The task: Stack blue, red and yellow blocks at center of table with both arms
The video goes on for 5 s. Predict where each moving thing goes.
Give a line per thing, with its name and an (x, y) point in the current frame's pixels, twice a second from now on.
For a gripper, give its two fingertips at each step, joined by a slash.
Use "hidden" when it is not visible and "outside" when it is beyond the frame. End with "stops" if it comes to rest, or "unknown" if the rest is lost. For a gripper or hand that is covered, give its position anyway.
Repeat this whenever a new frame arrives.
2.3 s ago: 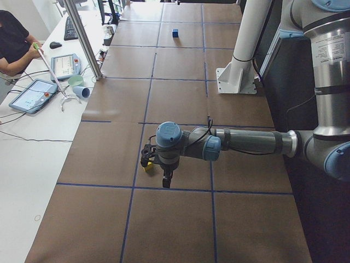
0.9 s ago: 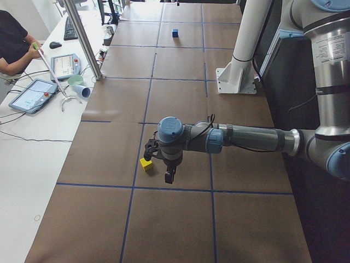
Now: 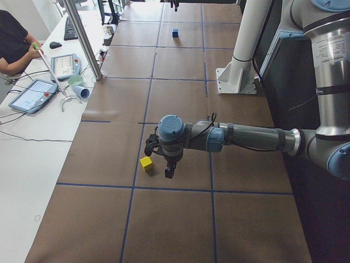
blue block: (175, 33) (175, 33) (175, 33) (175, 33) (175, 33) (174, 33) (173, 35) (172, 53) (172, 67) (173, 73) (174, 75)
robot's left gripper: (172, 175)/(177, 156) (176, 168)/(181, 149) (175, 165)/(181, 147) stops
robot's right gripper: (176, 12)/(172, 8) (175, 20)/(173, 17) (177, 28)/(174, 24) (178, 32)/(175, 28) (176, 35)/(174, 31) (175, 35)/(174, 32) (172, 38)/(172, 36) (169, 56)/(171, 53) (170, 73)/(171, 69) (171, 77)/(172, 73) (173, 79)/(174, 75)

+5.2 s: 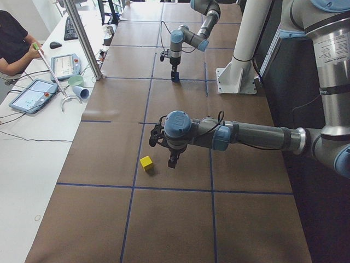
red block: hidden hidden hidden hidden (172, 136) (172, 136) (172, 136) (172, 136) (172, 130) (172, 108) (173, 86)
robot's left gripper: (174, 163)/(180, 145) (174, 163)/(180, 145) (174, 163)/(180, 145) (172, 156)/(177, 138) (172, 136)/(173, 122) (172, 131)/(170, 119) (172, 137)/(169, 125) (172, 141)/(170, 129) (173, 140)/(171, 132) (170, 118)/(169, 111) (173, 85)/(174, 79)
robot's right gripper: (174, 80)/(174, 76) (174, 81)/(174, 76) (174, 80)/(174, 72) (170, 60)/(172, 53) (169, 36)/(170, 31) (168, 30)/(169, 25) (168, 30)/(169, 25) (168, 30)/(169, 25) (168, 30)/(169, 25) (168, 27)/(169, 23) (167, 17)/(168, 12)

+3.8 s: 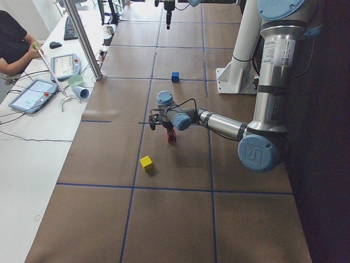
red block: (172, 136) (172, 115) (172, 93) (173, 71) (174, 69) (176, 70) stops
robot's left gripper: (173, 141)/(171, 130) (171, 129)/(170, 121) (172, 93)/(173, 87) (173, 73)/(174, 68) (174, 71)/(175, 66) (176, 74)/(177, 69) stops
robot's right gripper: (168, 30)/(169, 25) (168, 29)/(169, 24) (167, 21)/(168, 16) (168, 10)/(168, 7) stops

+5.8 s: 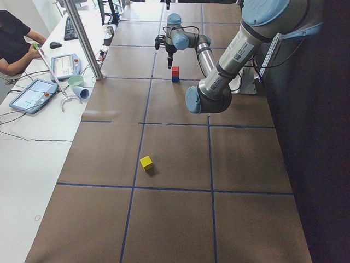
yellow block: (146, 163) (146, 163) (146, 163) (146, 163) (146, 163) (146, 163) (146, 163) (145, 162) (144, 162) (143, 153) (142, 114)
robot's left gripper: (170, 69)/(170, 60) (163, 83)/(165, 73) (159, 113)/(160, 101) (151, 150)/(149, 135) (147, 167)/(143, 152) (151, 165)/(145, 151) (153, 166)/(147, 153) (151, 168)/(145, 154) (150, 169)/(145, 157) (144, 162)/(141, 154) (143, 121)/(142, 113)

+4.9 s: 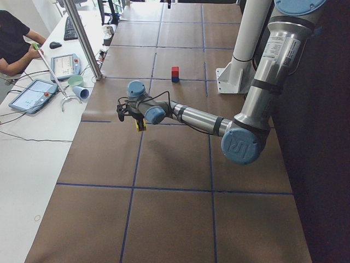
yellow block: (141, 125) (155, 88) (169, 65) (172, 64) (175, 64) stops
robot's left gripper: (141, 132)/(139, 124) (157, 85)/(157, 79) (169, 67)/(169, 62) (174, 67)/(174, 62) (175, 67)/(175, 62) (175, 67)/(175, 63) (175, 68)/(175, 61) (172, 64)/(172, 56) (166, 66)/(167, 56) (157, 95)/(163, 85) (150, 133)/(159, 121)
robot's right gripper: (169, 9)/(170, 5) (168, 6)/(169, 3) (169, 6)/(169, 2) (169, 6)/(169, 2) (169, 6)/(169, 3) (169, 6)/(169, 3) (169, 6)/(169, 3) (169, 6)/(169, 3) (168, 6)/(168, 2) (169, 1)/outside outside

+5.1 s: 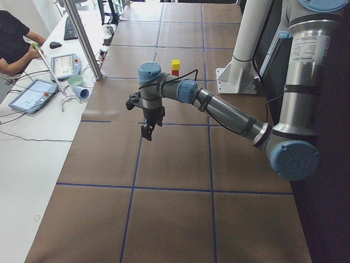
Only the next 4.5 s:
robot's left gripper: (150, 140)/(160, 127) (157, 185)/(165, 167) (164, 196)/(170, 177) (158, 191)/(162, 172) (159, 193)/(161, 173) (160, 190)/(163, 171) stops

